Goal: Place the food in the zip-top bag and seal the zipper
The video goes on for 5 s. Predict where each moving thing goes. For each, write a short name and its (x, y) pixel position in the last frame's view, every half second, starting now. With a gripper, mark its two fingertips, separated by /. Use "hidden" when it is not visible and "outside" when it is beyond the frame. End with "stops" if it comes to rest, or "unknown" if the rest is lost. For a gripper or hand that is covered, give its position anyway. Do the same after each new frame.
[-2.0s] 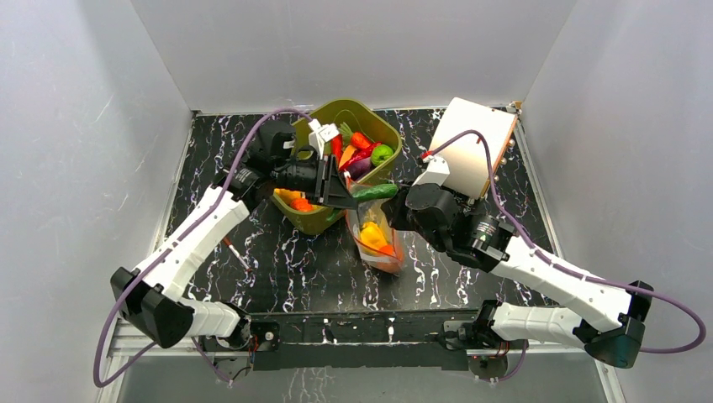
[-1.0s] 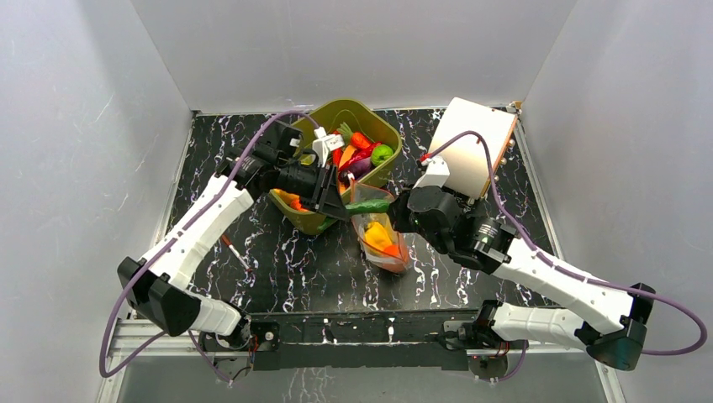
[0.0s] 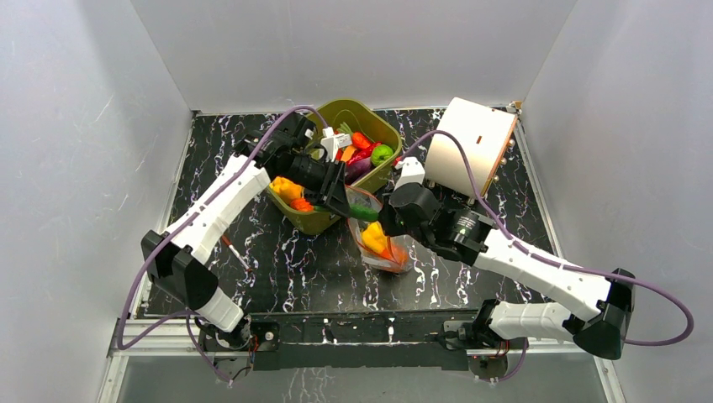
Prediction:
clear zip-top bag with orange zipper: (378, 232) (374, 234) (370, 235) (368, 237) (369, 229) (397, 225) stops
green cucumber: (362, 212) (360, 209) (358, 207) (359, 230) (363, 236) (399, 249) stops
yellow bell pepper: (374, 237) (372, 238) (370, 239) (371, 240) (370, 236) (399, 233) stops
small orange fruit: (392, 256) (390, 258) (388, 260) (388, 260) (383, 259) (421, 249) (416, 249) stops
robot's left gripper: (348, 215)/(352, 216) (347, 209)/(351, 209) (347, 206)/(352, 206) (348, 200)/(362, 201) (330, 165)/(350, 169) (318, 150)/(336, 153) (332, 144)/(349, 139) (343, 150)/(358, 141) (351, 143)/(363, 132) (356, 140)/(362, 135) (351, 135)/(355, 133)
robot's right gripper: (378, 217)/(378, 217) (377, 214)/(377, 214) (365, 211)/(365, 211) (362, 213)/(362, 213) (383, 207)/(383, 207) (409, 203)/(409, 203) stops

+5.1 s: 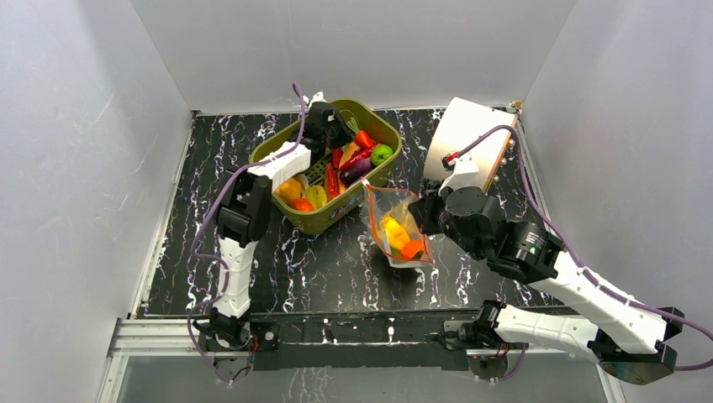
clear zip-top bag with orange zipper: (398, 226) (396, 227) (396, 227) (396, 228) (395, 232) (388, 235) (383, 235) (379, 235) (373, 233) (372, 233) (367, 231)
green cucumber: (399, 253) (397, 254) (397, 254) (397, 255) (396, 258) (389, 260) (385, 259) (380, 258) (374, 255) stops
orange carrot with green top: (364, 140) (364, 140) (365, 139) (363, 139) (354, 139) (339, 144) (322, 149) (321, 157) (331, 175) (341, 186) (346, 203)
yellow bell pepper: (396, 233) (393, 235) (393, 236) (394, 237) (393, 242) (387, 245) (383, 247) (379, 245) (372, 242) stops
small orange fruit: (414, 249) (411, 252) (411, 252) (411, 253) (410, 256) (405, 261) (400, 263) (395, 262) (387, 260) stops
robot's left gripper: (352, 135)/(355, 133) (347, 133)/(357, 127) (353, 132)/(363, 126) (355, 131)/(360, 128) (341, 123)/(346, 120) (319, 125)/(325, 124) (302, 127)/(309, 126) (308, 137)/(314, 136) (314, 149)/(319, 148) (329, 165)/(332, 166) (337, 177)/(340, 179)
robot's right gripper: (410, 206)/(410, 206) (406, 207)/(406, 207) (405, 207)/(405, 207) (406, 208)/(406, 208) (405, 212)/(405, 212) (395, 216)/(395, 216) (389, 215)/(389, 215) (385, 212)/(385, 212) (381, 211)/(381, 211) (377, 210)/(377, 210) (373, 207)/(373, 207)

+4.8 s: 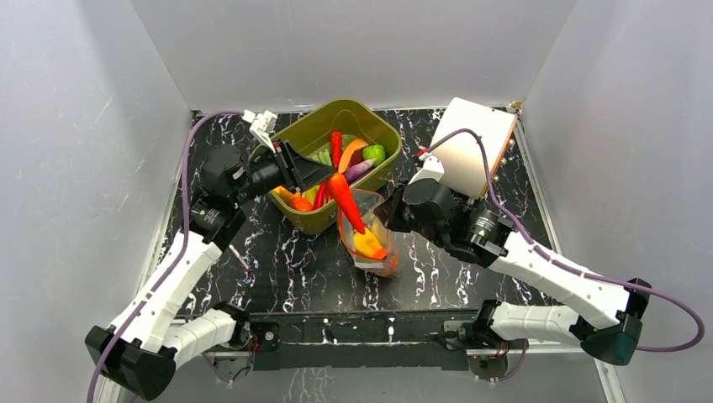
clear zip-top bag with orange zipper: (368, 232) (367, 229) (368, 229) (371, 228) (376, 226) (397, 224) (414, 231) (408, 240) (408, 234) (411, 227) (409, 224)
green cucumber: (370, 254) (369, 252) (370, 250) (372, 250) (377, 250) (397, 249) (414, 255) (409, 263) (408, 258) (412, 250) (410, 247)
orange carrot with green top: (343, 197) (349, 210) (355, 221) (361, 230) (365, 227) (385, 224) (401, 231) (396, 242) (396, 237) (399, 228) (396, 225)
yellow bell pepper: (368, 242) (368, 238) (371, 235) (375, 233) (378, 234) (399, 232) (415, 236) (409, 244) (410, 239) (413, 230) (410, 227)
small orange fruit: (384, 258) (384, 256) (389, 252) (393, 249) (397, 249) (419, 248) (438, 253) (430, 261) (429, 257) (433, 248) (432, 242)
robot's left gripper: (331, 168)/(334, 169) (340, 181)/(343, 183) (352, 194)/(354, 196) (355, 196)/(360, 200) (344, 188)/(356, 194) (332, 189)/(347, 192) (315, 188)/(334, 190) (314, 161)/(334, 162) (314, 147)/(334, 148) (321, 150)/(333, 150) (327, 133)/(343, 133)
robot's right gripper: (376, 210)/(376, 210) (373, 206)/(373, 206) (372, 204)/(372, 204) (373, 203)/(373, 203) (375, 201)/(375, 201) (384, 199)/(384, 199) (419, 197)/(419, 197) (411, 221)/(411, 221) (414, 217)/(414, 217) (419, 209)/(419, 209) (422, 198)/(422, 198)

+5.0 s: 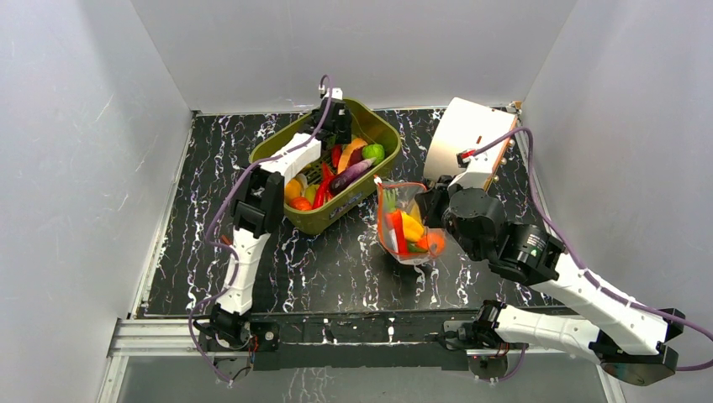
clear zip-top bag with orange zipper: (409, 224) (407, 226) (410, 226) (412, 229) (406, 233) (405, 235) (396, 234) (386, 235) (377, 232) (372, 231) (368, 234)
green cucumber: (410, 247) (408, 249) (412, 250) (413, 253) (407, 256) (406, 258) (397, 257) (387, 257) (378, 253) (373, 251) (369, 254)
orange carrot with green top: (396, 225) (393, 228) (396, 229) (398, 232) (393, 235) (391, 237) (382, 237) (373, 238) (364, 233) (359, 233) (355, 237)
red chili pepper: (336, 150) (336, 150) (335, 152) (332, 153) (330, 150) (329, 129) (314, 156) (316, 195) (329, 218) (337, 227) (345, 228)
yellow bell pepper: (410, 227) (407, 230) (409, 229) (412, 233) (406, 238) (404, 239) (395, 240) (386, 241) (377, 238) (373, 236) (368, 239)
small orange fruit: (432, 242) (427, 246) (429, 244) (431, 249) (426, 253) (424, 255) (415, 255) (408, 257) (399, 252) (394, 251) (389, 253)
robot's left gripper: (328, 134)/(344, 134) (332, 136)/(345, 136) (333, 141)/(342, 141) (331, 138)/(340, 138) (329, 134)/(337, 134) (330, 109)/(339, 109) (317, 148)/(325, 147) (331, 186)/(337, 186) (350, 213)/(355, 213) (353, 221)/(359, 220) (359, 223)/(367, 222)
robot's right gripper: (417, 195)/(417, 195) (416, 198)/(416, 198) (420, 198)/(420, 198) (422, 204)/(422, 204) (414, 207)/(414, 207) (411, 208)/(411, 208) (401, 207)/(401, 207) (387, 205)/(387, 205) (379, 202)/(379, 202) (370, 201)/(370, 201) (365, 205)/(365, 205)

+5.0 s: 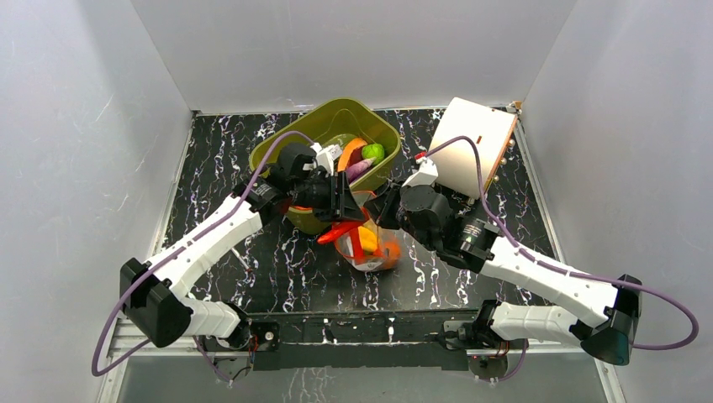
clear zip-top bag with orange zipper: (368, 234) (368, 234) (369, 232) (382, 230) (390, 227) (393, 225) (393, 227) (394, 229) (393, 232) (392, 236) (392, 239)
green cucumber: (369, 254) (368, 253) (369, 252) (383, 253) (390, 251) (395, 250) (395, 251) (396, 253) (395, 257) stops
orange carrot with green top: (355, 237) (355, 235) (357, 233) (368, 231) (376, 228) (379, 226) (379, 228) (379, 230) (376, 234) (376, 237) (376, 240)
red chili pepper: (344, 228) (357, 233) (367, 235) (382, 237) (389, 233) (392, 232) (393, 234) (393, 237) (392, 240) (391, 244) (391, 247)
watermelon slice: hidden hidden hidden (329, 181) (329, 181) (329, 181) (329, 181) (329, 181) (323, 178) (319, 171) (318, 161)
yellow bell pepper: (368, 239) (370, 238) (374, 235) (386, 236) (393, 233) (396, 232) (396, 232) (396, 234) (394, 238) (394, 241) (394, 244)
small orange fruit: (389, 253) (391, 252) (393, 251) (403, 250) (409, 247) (411, 245) (412, 245) (414, 247) (413, 251) (413, 255) (413, 258)
robot's left gripper: (358, 220)/(365, 219) (355, 224)/(370, 222) (345, 204)/(362, 203) (310, 168)/(333, 170) (310, 158)/(320, 159) (318, 158)/(328, 158) (320, 165)/(328, 165) (320, 166)/(324, 166) (322, 165)/(323, 165) (320, 151)/(321, 151) (318, 143)/(319, 143)
robot's right gripper: (366, 204)/(366, 204) (365, 204)/(365, 204) (368, 204)/(368, 204) (393, 199)/(393, 199) (404, 196)/(404, 196) (401, 198)/(401, 198) (400, 199)/(400, 199) (399, 201)/(399, 201) (396, 203)/(396, 203) (395, 206)/(395, 206) (395, 210)/(395, 210)

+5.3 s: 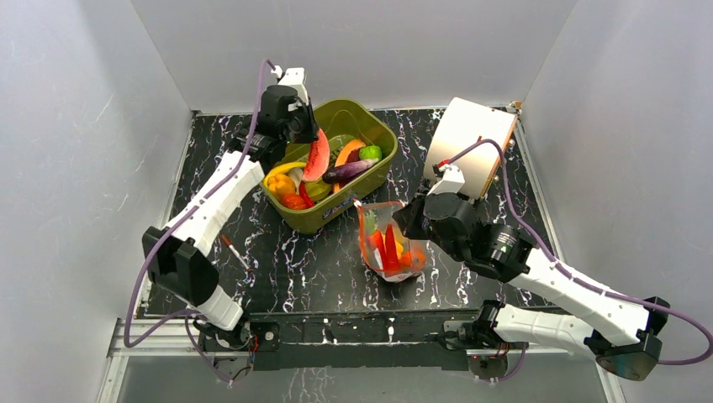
clear zip-top bag with orange zipper: (392, 240) (398, 232) (409, 217) (399, 230) (388, 233) (377, 235) (368, 236) (369, 234) (370, 232) stops
green cucumber: (393, 264) (399, 256) (408, 243) (399, 253) (389, 256) (379, 258) (371, 259) (371, 258) (371, 257) (377, 254) (375, 254)
orange carrot with green top: (377, 242) (383, 232) (397, 216) (387, 229) (377, 232) (368, 233) (361, 233) (363, 229) stops
red chili pepper: (391, 248) (396, 239) (408, 224) (399, 236) (388, 240) (377, 243) (368, 244) (370, 242) (373, 239) stops
watermelon slice: (316, 156) (324, 165) (338, 181) (350, 214) (353, 220) (355, 222) (357, 224) (360, 228) (363, 231) (371, 234) (369, 234)
yellow bell pepper: (394, 246) (401, 239) (413, 228) (408, 238) (399, 241) (389, 242) (381, 244) (381, 243) (381, 243) (390, 240) (387, 240)
small orange fruit: (413, 259) (421, 253) (431, 242) (424, 253) (412, 259) (400, 264) (390, 268) (388, 267) (386, 266) (402, 259) (398, 260)
robot's left gripper: (316, 126)/(317, 126) (321, 131)/(322, 131) (343, 149)/(344, 149) (359, 187)/(360, 187) (366, 202)/(367, 202) (364, 200)/(365, 199) (363, 198)/(364, 197) (358, 197)/(374, 193) (343, 192)/(359, 191) (346, 212)/(358, 212) (363, 203)/(363, 203)
robot's right gripper: (395, 214)/(395, 214) (397, 212)/(397, 212) (417, 192)/(417, 192) (390, 205)/(390, 205) (382, 203)/(382, 203) (371, 207)/(371, 207) (364, 209)/(364, 209) (366, 207)/(366, 207) (378, 209)/(378, 209) stops

